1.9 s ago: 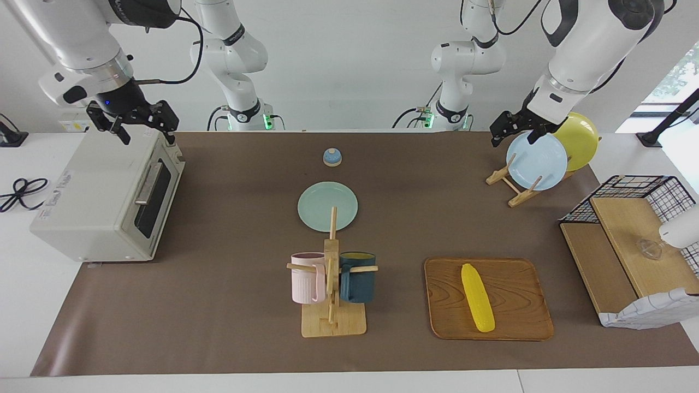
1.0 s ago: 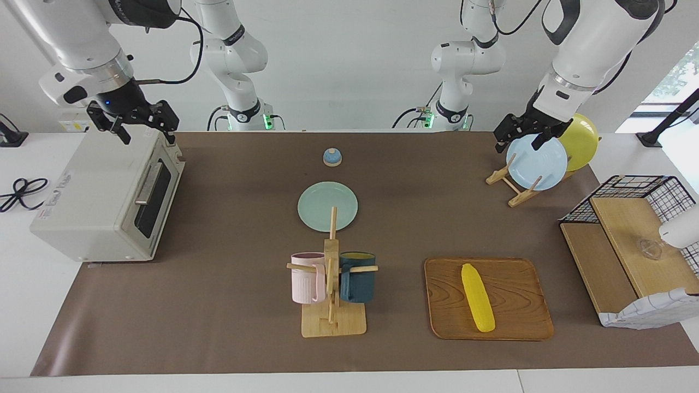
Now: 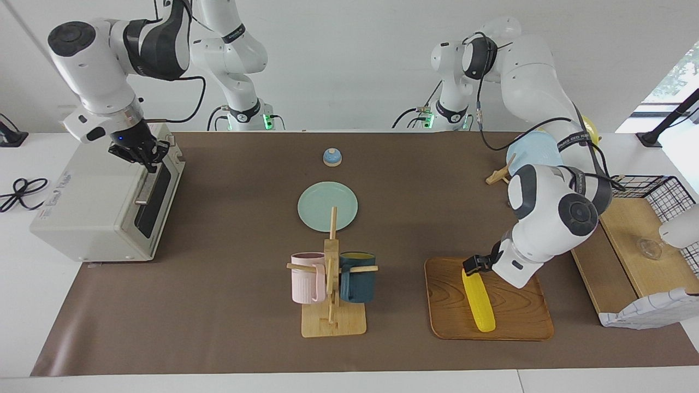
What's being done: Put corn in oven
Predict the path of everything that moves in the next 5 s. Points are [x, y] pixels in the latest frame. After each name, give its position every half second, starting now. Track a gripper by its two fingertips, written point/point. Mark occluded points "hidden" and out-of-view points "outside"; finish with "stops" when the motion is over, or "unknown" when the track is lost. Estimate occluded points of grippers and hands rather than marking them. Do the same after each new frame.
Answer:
yellow corn cob: [477, 297] [477, 297] [477, 297] [477, 297] [477, 286] [455, 246] [389, 199] [342, 187] [329, 203] stops
oven door with glass window: [155, 201] [155, 201] [156, 201] [159, 202] [169, 207] [180, 212] [187, 214] stops
robot's left gripper: [471, 271]/[502, 268] [462, 284]/[493, 283] [463, 289]/[495, 288] [466, 291]/[487, 291] [467, 287]/[486, 286] [437, 230]/[455, 227] [357, 179]/[374, 176] [322, 187]/[338, 186] [314, 198]/[330, 196] [314, 200]/[335, 197] [324, 201]/[351, 196]
robot's right gripper: [152, 170]/[152, 170] [145, 174]/[145, 174] [147, 177]/[148, 177] [157, 179]/[157, 179] [188, 190]/[188, 190] [212, 208]/[212, 208] [219, 215]/[219, 215] [222, 220]/[222, 220] [239, 219]/[240, 219] [230, 216]/[252, 213] [223, 211]/[255, 207]

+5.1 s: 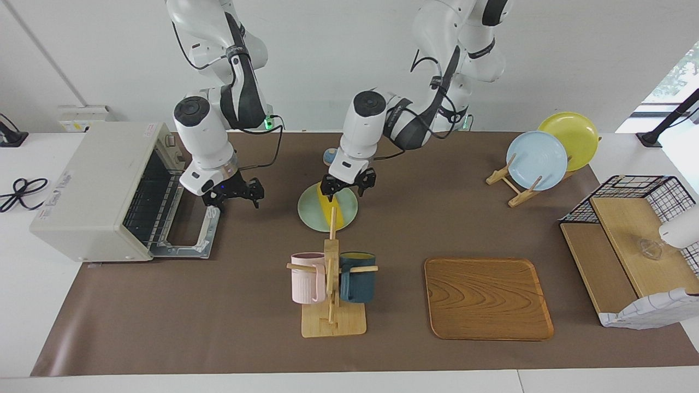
yellow corn cob: [330, 204] [330, 204] [330, 204] [330, 204] [330, 204] [328, 204] [314, 204] [259, 198] [176, 195] [157, 199] [161, 198]
pale green plate: [328, 206] [328, 206] [328, 206] [328, 206] [328, 206] [326, 207] [311, 205] [261, 200] [182, 198] [155, 202] [156, 202]
robot's left gripper: [334, 199]/[362, 194] [396, 187]/[426, 182] [476, 166]/[508, 164] [492, 133]/[527, 130] [498, 141]/[532, 139] [501, 134]/[537, 133] stops
robot's right gripper: [224, 211]/[255, 207] [272, 195]/[304, 190] [351, 195]/[379, 192] [362, 205]/[374, 203] [350, 205]/[363, 204] [353, 203]/[354, 203] [332, 199]/[333, 199] [240, 195]/[241, 195] [205, 193]/[206, 193] [187, 197]/[188, 197] [183, 197]/[192, 196]

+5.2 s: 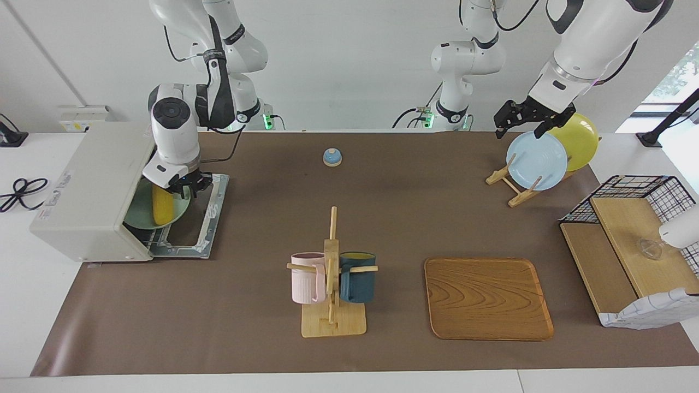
oven door with glass window: [190, 215] [190, 215] [190, 215] [190, 215] [190, 215] [182, 211] [161, 203] [155, 201] stops
robot's right gripper: [182, 197]/[193, 196] [196, 198]/[203, 198] [223, 218]/[223, 218] [223, 220]/[224, 220] [222, 217]/[222, 217] [213, 206]/[214, 206] [166, 183]/[166, 183] [150, 180]/[151, 180] [153, 159]/[161, 158] [151, 154]/[183, 148] [153, 149]/[194, 143]

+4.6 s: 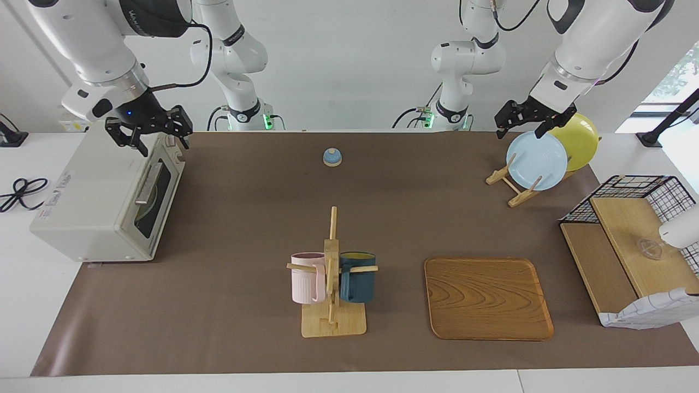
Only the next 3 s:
robot's left gripper: [503, 134]/[539, 133] [503, 134]/[539, 132] [507, 123]/[543, 122] [514, 97]/[552, 96] [514, 97]/[552, 96] [516, 96]/[554, 95] [502, 131]/[537, 130]

